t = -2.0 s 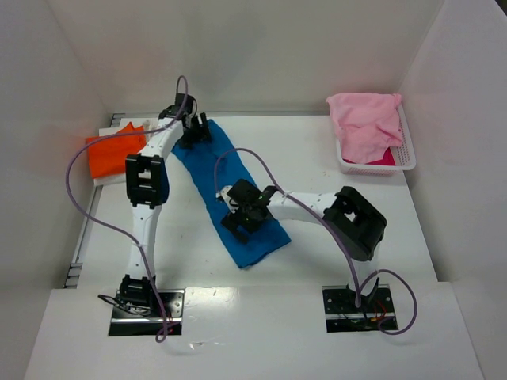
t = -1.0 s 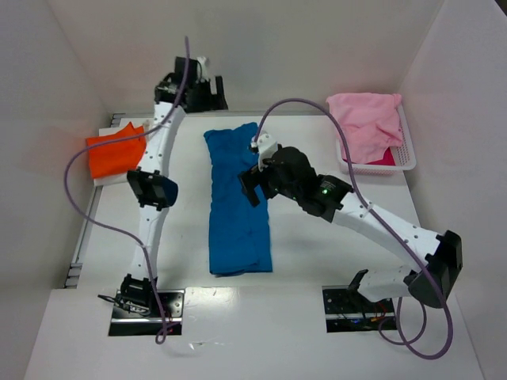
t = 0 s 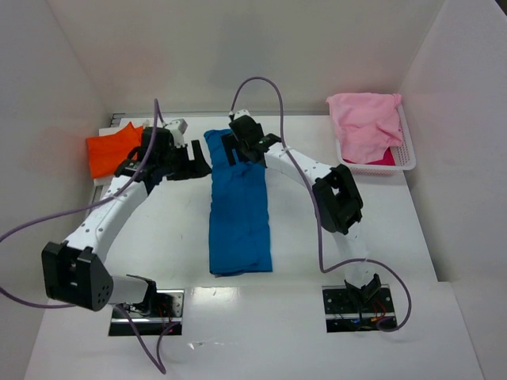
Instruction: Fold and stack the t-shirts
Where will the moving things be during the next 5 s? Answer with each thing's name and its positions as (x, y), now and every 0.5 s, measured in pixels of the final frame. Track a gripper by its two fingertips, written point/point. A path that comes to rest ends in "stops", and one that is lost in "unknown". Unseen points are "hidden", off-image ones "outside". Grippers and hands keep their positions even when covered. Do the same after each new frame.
robot's left gripper: (190, 172)/(211, 170) (220, 192)/(230, 191) (225, 201)/(225, 201) (224, 205)/(224, 205) (225, 204)/(225, 204) (226, 204)/(226, 204) (218, 192)/(224, 191) (212, 189)/(227, 187) (209, 194)/(227, 191) (220, 207)/(238, 206) (232, 230)/(251, 231)
robot's right gripper: (233, 158)/(256, 150) (239, 163)/(256, 157) (248, 165)/(261, 161) (258, 163)/(272, 159) (259, 144)/(280, 143) (248, 132)/(265, 131) (257, 139)/(263, 139) (264, 145)/(271, 145) (272, 144)/(283, 143) (238, 121)/(259, 120) (230, 147)/(249, 145)

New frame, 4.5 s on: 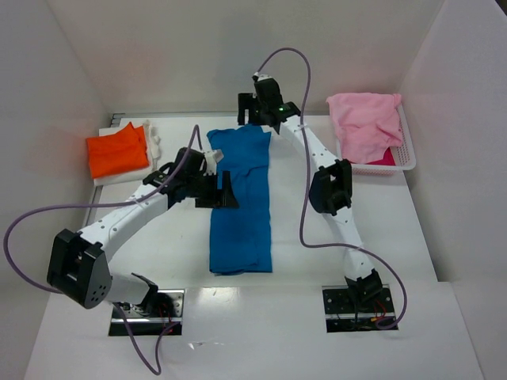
robot's left gripper: (220, 207)/(238, 206) (232, 230)/(251, 231) (236, 243)/(255, 244) (238, 253)/(258, 255) (233, 260)/(253, 262) (230, 213)/(253, 214) (205, 224)/(228, 220) (200, 241)/(222, 235) (200, 245)/(221, 239) (202, 247)/(224, 240) (205, 252)/(227, 247)
robot's right gripper: (238, 121)/(259, 120) (230, 147)/(249, 145) (234, 144)/(253, 142) (238, 141)/(258, 141) (240, 139)/(259, 139) (244, 105)/(268, 105) (277, 164)/(300, 167) (271, 227)/(293, 230) (275, 243)/(294, 249) (265, 247)/(287, 252) (260, 258)/(281, 260)

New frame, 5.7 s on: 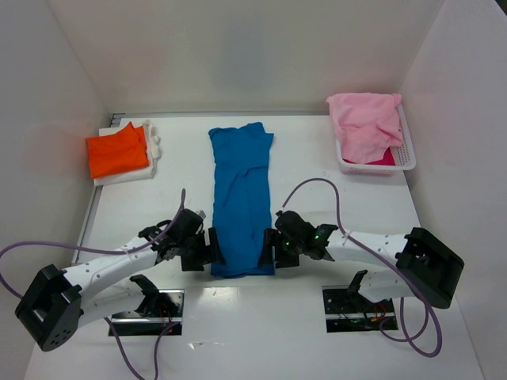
blue t-shirt: (242, 200) (242, 200) (242, 200) (242, 198) (242, 186) (242, 176) (241, 172) (239, 169) (238, 167) (239, 165) (238, 162)
robot's left gripper: (204, 269)/(224, 263) (208, 272)/(227, 268) (215, 270)/(222, 268) (218, 268)/(218, 268) (223, 235)/(223, 235) (216, 210)/(216, 210) (217, 188)/(217, 188) (216, 183)/(216, 183) (217, 170)/(217, 170) (217, 167)/(217, 167) (215, 166)/(215, 166)
robot's right gripper: (258, 264)/(276, 266) (263, 268)/(273, 269) (267, 272)/(270, 272) (268, 268)/(268, 268) (264, 236)/(264, 236) (267, 204)/(267, 204) (268, 179)/(268, 179) (264, 175)/(264, 175) (265, 170)/(265, 170) (266, 167)/(266, 167) (265, 163)/(265, 163)

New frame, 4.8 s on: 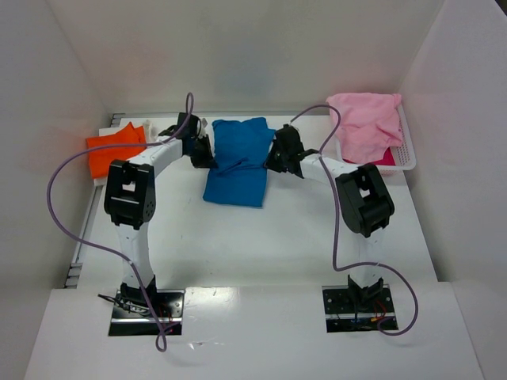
robot's left gripper: (216, 167)/(216, 167) (208, 162)/(216, 159) (197, 156)/(214, 150) (213, 157)/(213, 157) (214, 159)/(217, 158) (213, 159)/(219, 157) (198, 152)/(216, 147) (194, 200)/(212, 195) (195, 194)/(212, 189) (198, 198)/(213, 194) (203, 198)/(210, 196)
robot's right gripper: (265, 164)/(265, 164) (265, 156)/(268, 158) (264, 145)/(277, 150) (270, 153)/(270, 153) (265, 163)/(265, 163) (263, 161)/(263, 161) (261, 146)/(275, 151) (256, 193)/(272, 197) (253, 198)/(268, 201) (256, 203)/(268, 206) (256, 202)/(263, 204)

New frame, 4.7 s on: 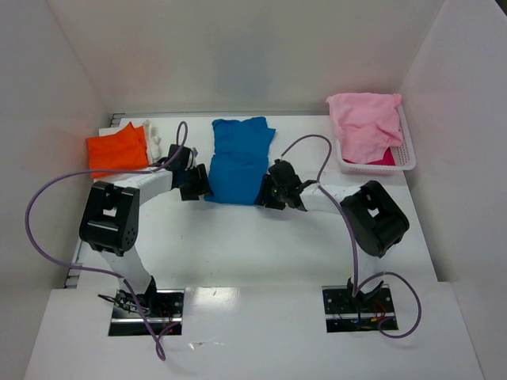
blue t-shirt: (238, 161) (238, 161) (241, 165) (248, 177) (250, 191) (249, 192) (250, 190) (251, 188) stops
robot's left gripper: (199, 198)/(212, 194) (206, 198)/(208, 197) (213, 201)/(213, 201) (225, 213)/(225, 213) (217, 217)/(217, 217) (216, 196)/(216, 196) (214, 178)/(214, 178) (214, 174)/(214, 174) (206, 169)/(216, 166) (202, 161)/(210, 158) (213, 169)/(213, 169)
robot's right gripper: (255, 202)/(266, 205) (260, 204)/(260, 204) (263, 204)/(263, 204) (278, 213)/(278, 213) (284, 215)/(284, 215) (285, 189)/(285, 189) (282, 172)/(282, 172) (279, 166)/(279, 166) (277, 152)/(287, 157) (285, 152)/(285, 152) (268, 160)/(268, 160)

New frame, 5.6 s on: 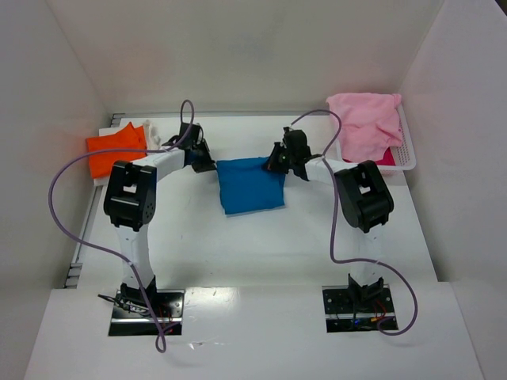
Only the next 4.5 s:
robot's left gripper: (215, 168)/(215, 168) (218, 161)/(218, 161) (202, 160)/(206, 158) (224, 152)/(224, 152) (226, 172)/(226, 172) (220, 166)/(224, 165) (203, 163)/(219, 157) (207, 189)/(222, 181) (215, 184)/(228, 173) (226, 186)/(235, 174)
robot's right gripper: (263, 167)/(263, 167) (266, 163)/(266, 163) (273, 155)/(273, 155) (276, 140)/(276, 140) (272, 160)/(272, 160) (271, 151)/(271, 151) (280, 141)/(280, 141) (269, 171)/(269, 171) (269, 174)/(269, 174) (264, 171)/(264, 171)

